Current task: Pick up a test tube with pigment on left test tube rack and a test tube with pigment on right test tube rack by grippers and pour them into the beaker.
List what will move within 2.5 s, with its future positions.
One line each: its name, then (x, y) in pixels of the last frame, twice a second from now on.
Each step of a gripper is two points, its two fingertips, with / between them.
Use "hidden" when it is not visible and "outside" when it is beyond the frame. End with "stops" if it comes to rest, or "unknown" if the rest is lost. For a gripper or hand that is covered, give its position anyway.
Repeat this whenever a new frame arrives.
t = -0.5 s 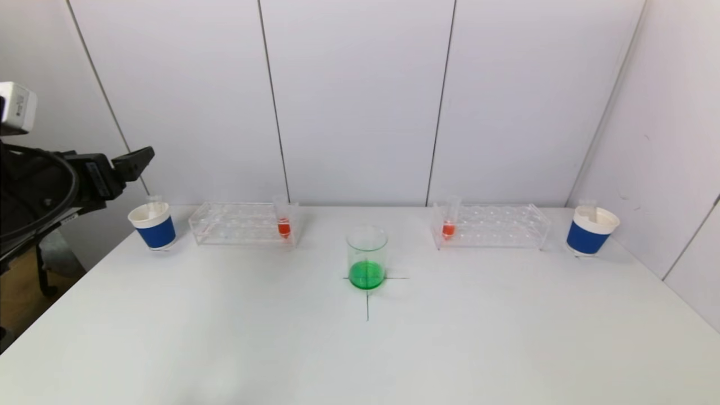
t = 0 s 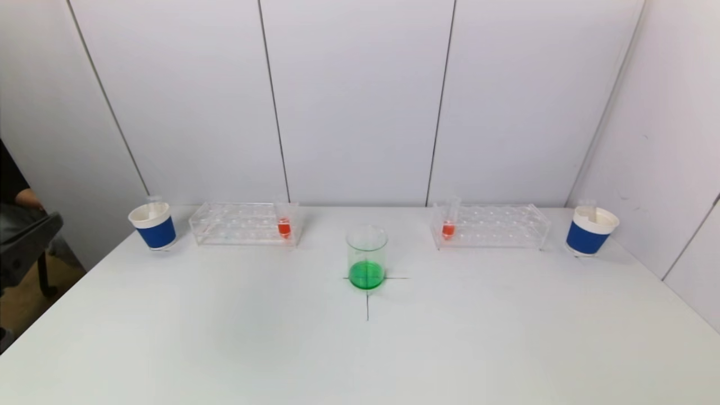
robot's left gripper: outside/(34, 216) outside outside outside stops

